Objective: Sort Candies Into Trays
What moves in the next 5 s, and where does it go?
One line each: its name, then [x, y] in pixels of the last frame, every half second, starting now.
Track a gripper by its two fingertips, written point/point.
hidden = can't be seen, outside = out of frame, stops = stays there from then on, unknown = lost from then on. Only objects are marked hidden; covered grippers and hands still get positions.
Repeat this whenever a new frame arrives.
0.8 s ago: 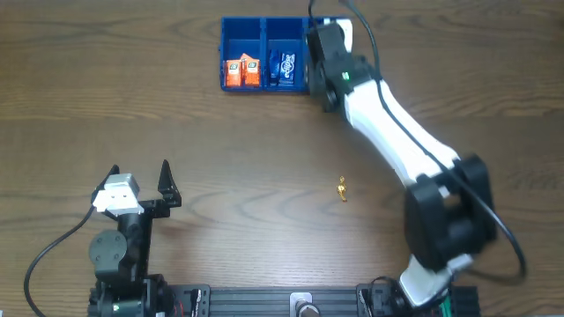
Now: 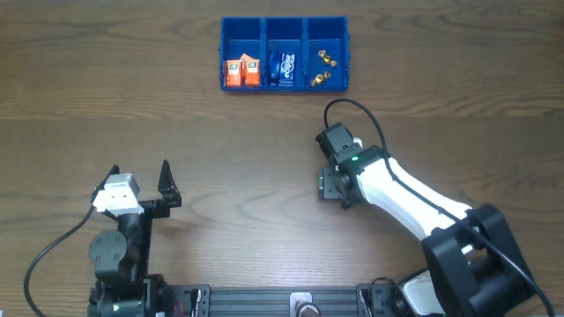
robot's right gripper: [329, 188]/[357, 188] [338, 188]/[343, 189] [329, 147]/[335, 147] [324, 33]/[331, 33] [318, 42]/[346, 43] [362, 21]/[415, 27] [397, 112]/[449, 118] [401, 143]/[450, 147] [396, 156]/[443, 160] [403, 157]/[450, 163] [403, 157]/[450, 163]

